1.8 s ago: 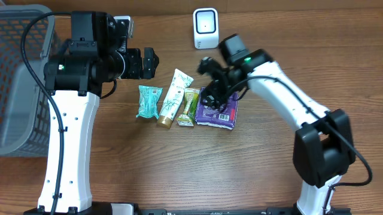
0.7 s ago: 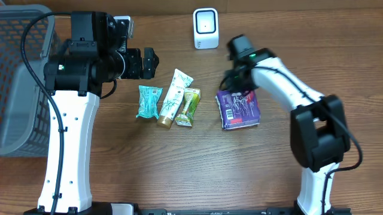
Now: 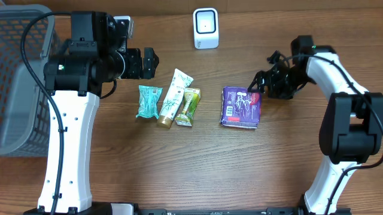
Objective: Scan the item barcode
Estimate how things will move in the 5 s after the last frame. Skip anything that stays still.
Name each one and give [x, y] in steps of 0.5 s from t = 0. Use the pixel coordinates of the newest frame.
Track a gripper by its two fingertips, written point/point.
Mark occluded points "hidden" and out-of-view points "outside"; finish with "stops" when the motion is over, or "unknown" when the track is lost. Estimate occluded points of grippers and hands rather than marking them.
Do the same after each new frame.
purple packet: [241, 107] [235, 110] [232, 108] [235, 83] [243, 47] [232, 28] [226, 6] [209, 10] [207, 10] [223, 16] [249, 39]
right gripper: [250, 89]/[261, 93] [243, 99]/[253, 103] [241, 101]/[249, 105] [248, 80]/[255, 85] [259, 46]/[264, 54] [239, 30]/[243, 38] [220, 8]/[225, 11] [206, 10]/[210, 18] [203, 13]/[208, 19] [220, 15]/[224, 21] [242, 35]/[248, 40]

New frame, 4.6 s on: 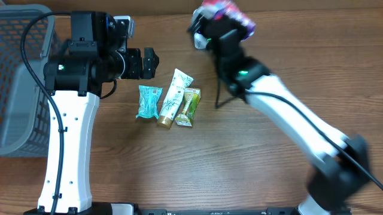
purple packet: [227, 18] [254, 45] [281, 72] [308, 99] stops
green pouch: [188, 107] [188, 107] [188, 107] [188, 107] [188, 107] [188, 108] [189, 108] [190, 109] [194, 108] [197, 106] [200, 105]
right gripper: [224, 16]/[229, 21] [247, 39]/[253, 44] [269, 63]/[277, 67] [292, 87]/[302, 90] [198, 98]/[205, 101] [195, 99]/[202, 102] [200, 104]/[206, 105] [204, 109]/[211, 107] [203, 107]/[211, 106] [201, 106]/[211, 104] [200, 104]/[211, 103]

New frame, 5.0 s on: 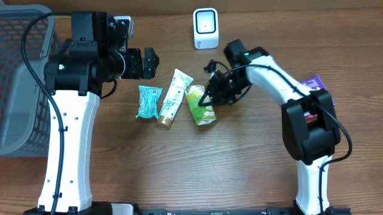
green pouch: [200, 105] [208, 105] [215, 105] [223, 105] [222, 105] [221, 106] [216, 108] [211, 111] [206, 113] [200, 115] [199, 115]
right gripper: [200, 104]/[211, 103] [203, 109]/[214, 107] [207, 115]/[218, 111] [211, 121]/[221, 115] [214, 110]/[226, 107] [218, 99]/[230, 100] [214, 104]/[228, 106] [211, 108]/[225, 110] [207, 109]/[219, 111] [202, 111]/[213, 112] [194, 112]/[206, 114]

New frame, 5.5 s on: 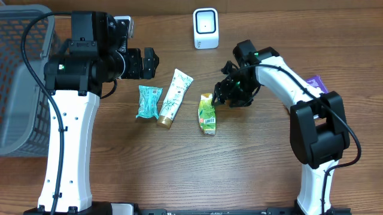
green pouch: [207, 113] [211, 114] [215, 115] [225, 121] [227, 126] [215, 134] [203, 142] [207, 145] stops
right gripper: [213, 104]/[221, 102] [214, 102]/[225, 102] [216, 100]/[228, 103] [227, 108]/[242, 108] [230, 120]/[244, 118] [218, 131]/[230, 129] [206, 140]/[217, 139] [213, 142]/[223, 140] [209, 142]/[219, 140] [197, 148]/[209, 148] [201, 152]/[214, 156]

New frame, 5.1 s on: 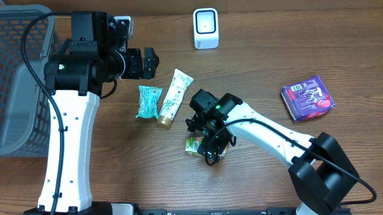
green pouch: [206, 147] [206, 140] [205, 135] [203, 133] hidden [236, 99] [237, 97] [239, 95] [240, 93] hidden hidden
right gripper: [202, 152]/[215, 158] [206, 145]/[220, 152] [210, 139]/[224, 146] [215, 132]/[227, 138] [224, 119]/[235, 126] [230, 110]/[239, 117] [231, 107]/[242, 114] [233, 105]/[245, 112] [235, 106]/[248, 111] [222, 123]/[237, 127] [223, 122]/[239, 122]

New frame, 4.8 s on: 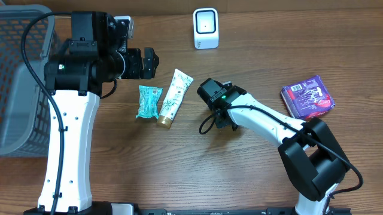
green pouch: hidden [231, 103] [230, 103] [224, 67] [217, 15] [213, 16] [214, 14] [219, 8] [219, 8] hidden hidden
right gripper: [219, 125]/[235, 128] [229, 116]/[247, 113] [229, 117]/[247, 117] [224, 78]/[237, 77] [213, 22]/[225, 18] [205, 22]/[225, 20] [205, 21]/[228, 17] [214, 15]/[234, 10] [217, 13]/[236, 9] [242, 23]/[257, 22] [299, 88]/[314, 87]

